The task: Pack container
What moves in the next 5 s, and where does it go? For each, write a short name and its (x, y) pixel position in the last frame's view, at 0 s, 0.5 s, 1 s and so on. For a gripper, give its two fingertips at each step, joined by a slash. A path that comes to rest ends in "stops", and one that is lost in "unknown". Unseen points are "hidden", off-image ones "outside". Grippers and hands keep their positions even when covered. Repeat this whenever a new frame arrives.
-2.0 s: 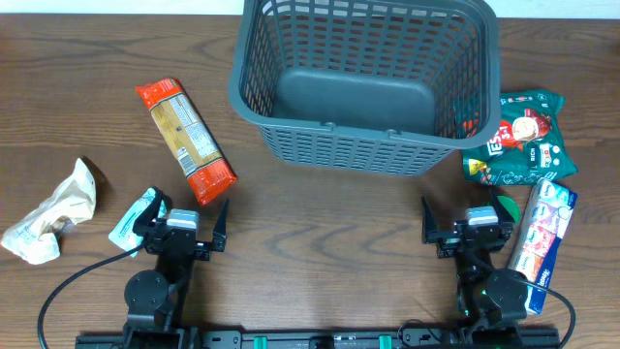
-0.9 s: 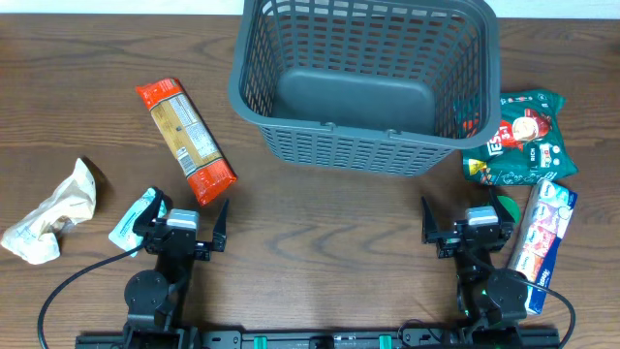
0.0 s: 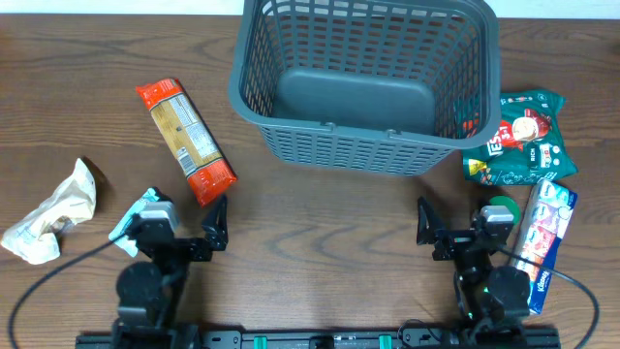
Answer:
grey plastic basket: (363, 83) (363, 83) (363, 83) (363, 83) (364, 83) (364, 80) (365, 78) (366, 75) stops
left gripper: (155, 193)/(225, 196) (190, 171)/(221, 161) (206, 159)/(218, 161) (211, 137)/(223, 142) (230, 119)/(240, 125) (242, 112)/(252, 118) (244, 111)/(254, 116) (244, 111)/(254, 116) (244, 111)/(254, 116) (248, 110)/(260, 114) (230, 103)/(242, 107)
right gripper: (420, 198)/(483, 201) (432, 219)/(445, 254) (443, 208)/(456, 236) (456, 194)/(462, 213) (449, 169)/(453, 185) (445, 153)/(449, 169) (443, 148)/(447, 164) (439, 142)/(443, 158) (431, 139)/(435, 154) (416, 154)/(425, 166) (426, 170)/(438, 187)

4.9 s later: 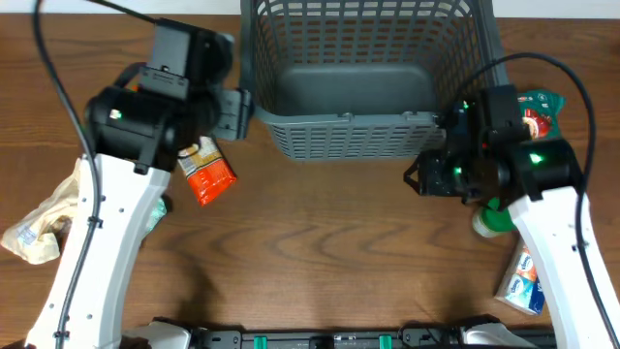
grey plastic basket: (368, 72) (368, 72) (368, 72) (368, 72) (366, 72) (356, 70) (350, 68) (346, 68) stops
left gripper: (237, 105)/(249, 109) (201, 97)/(214, 99) (165, 94)/(176, 95) (161, 94)/(171, 96) stops
right gripper: (404, 174)/(418, 190) (513, 150)/(515, 173) (545, 105)/(550, 118) (516, 95)/(522, 107) (510, 89)/(513, 103) (499, 85)/(503, 99) (491, 84)/(494, 98) (484, 83)/(488, 96) (481, 82)/(485, 96) (484, 88)/(481, 104) (532, 93)/(527, 111)

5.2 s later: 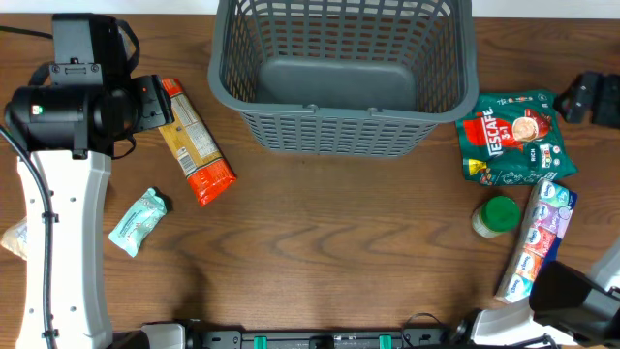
green Nescafe coffee bag: (514, 138) (514, 138) (512, 134) (502, 118) (510, 105) (556, 41) (490, 8) (360, 70) (365, 87) stops
right gripper: (563, 94)/(559, 112) (565, 104)/(557, 120) (531, 112)/(522, 135) (515, 112)/(511, 120) (527, 100)/(523, 108) (583, 35)/(580, 46) (511, 15)/(510, 29) (374, 63)/(372, 75) (365, 87)/(366, 99) (466, 75)/(463, 89) (558, 70)/(549, 87)

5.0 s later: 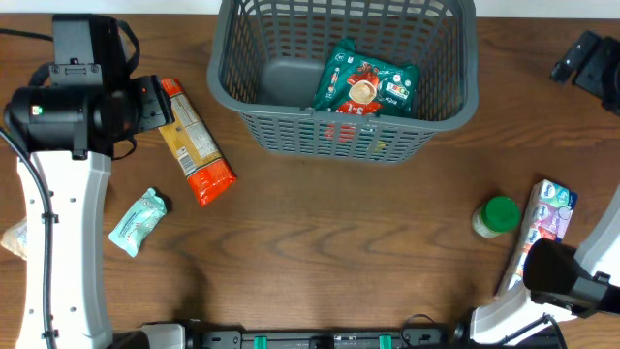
small jar with green lid: (496, 216) (496, 216) (496, 216) (496, 216) (496, 216) (496, 216) (495, 216) (492, 216) (505, 197) (524, 71) (418, 30)
right gripper: (561, 63)/(553, 80) (514, 152)/(515, 176) (480, 195)/(517, 228) (471, 190)/(518, 231) (468, 191)/(516, 233) (465, 196)/(511, 236) (465, 203)/(507, 238) (469, 205)/(504, 234) (482, 186)/(516, 215) (500, 71)/(529, 98) (402, 22)/(413, 58)

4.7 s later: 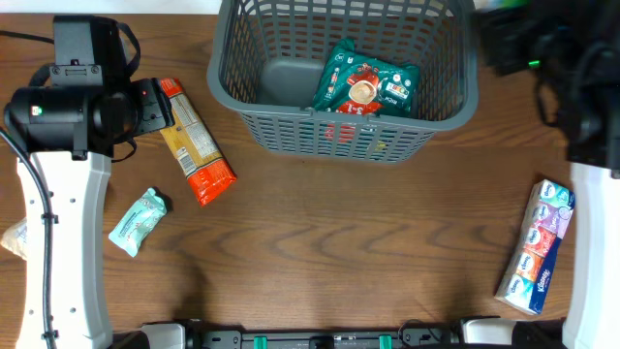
small jar with green lid: (504, 12) (343, 45) hidden (285, 70) stops
Kleenex tissue multipack: (538, 246) (538, 246) (538, 246) hidden hidden (538, 246) (538, 246) (536, 246) (537, 215) (544, 139) (509, 66)
right gripper: (478, 19)/(503, 47) (336, 25)/(334, 68) (288, 78)/(289, 100) (356, 24)/(364, 50) (467, 111)/(496, 140) (520, 189)/(568, 220) (511, 217)/(561, 253) (508, 228)/(555, 268) (508, 202)/(551, 240) (515, 137)/(558, 166) (491, 65)/(514, 92)

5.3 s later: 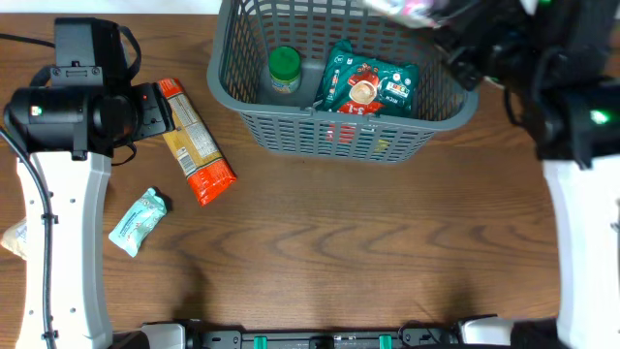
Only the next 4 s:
Kleenex tissue multipack: (450, 24) (373, 48) (361, 85) (349, 121) (347, 128) stops
orange spaghetti packet: (186, 141) (186, 141) (186, 141) (186, 141) (186, 141) (186, 141) (187, 140) (187, 130) (174, 90)
left gripper: (161, 104)/(171, 106) (161, 104)/(171, 106) (162, 104)/(173, 106) (163, 104)/(175, 106) (162, 107)/(187, 99) (162, 119)/(205, 97) (170, 146)/(217, 122) (172, 135)/(205, 119) (156, 99)/(189, 84)
right gripper: (448, 17)/(442, 48) (376, 41)/(366, 68) (372, 23)/(372, 45) (369, 5)/(379, 22) (485, 18)/(499, 42) (533, 40)/(523, 62) (527, 42)/(516, 67) stops

